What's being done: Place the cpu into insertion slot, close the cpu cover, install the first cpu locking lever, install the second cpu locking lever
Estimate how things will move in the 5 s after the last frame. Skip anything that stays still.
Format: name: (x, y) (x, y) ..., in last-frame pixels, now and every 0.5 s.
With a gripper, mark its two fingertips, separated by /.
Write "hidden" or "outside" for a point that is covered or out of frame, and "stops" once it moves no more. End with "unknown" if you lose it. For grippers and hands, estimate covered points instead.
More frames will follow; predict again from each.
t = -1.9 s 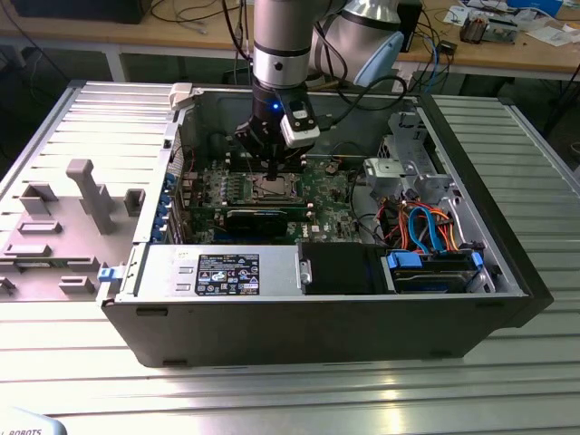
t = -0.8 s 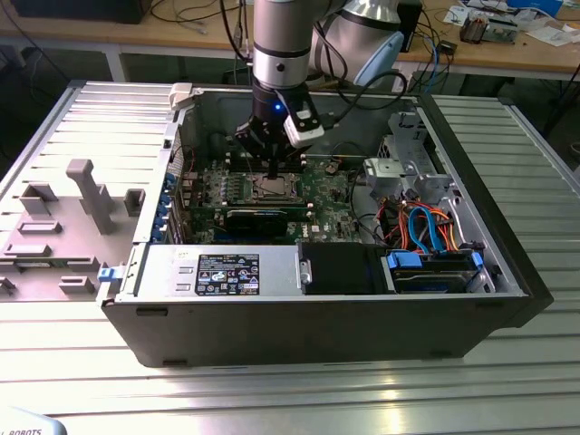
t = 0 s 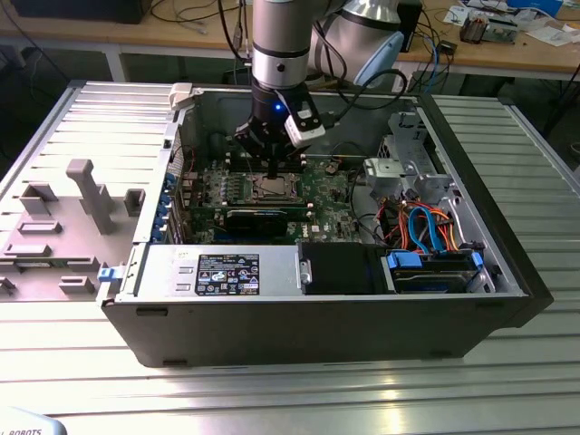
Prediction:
gripper: (272, 176)/(272, 176) (265, 176)/(265, 176) (260, 173)/(259, 173) (256, 169)/(255, 169) (250, 166)/(249, 166) (247, 162)/(247, 162) (245, 158)/(245, 158) (238, 155)/(237, 155) stops

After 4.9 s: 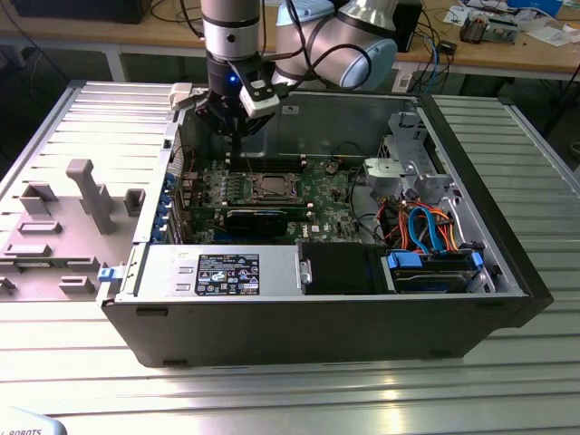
thin metal CPU locking lever: (247, 160) (249, 159) (251, 159) (253, 159) (257, 160) (260, 161) (264, 162) (267, 163) stops
gripper: (239, 152)/(238, 152) (242, 152)/(242, 152) (247, 152)/(246, 152) (250, 152)/(250, 152) (253, 152)/(253, 152) (255, 152)/(255, 152) (258, 152)/(257, 152) (259, 152)/(259, 152) stops

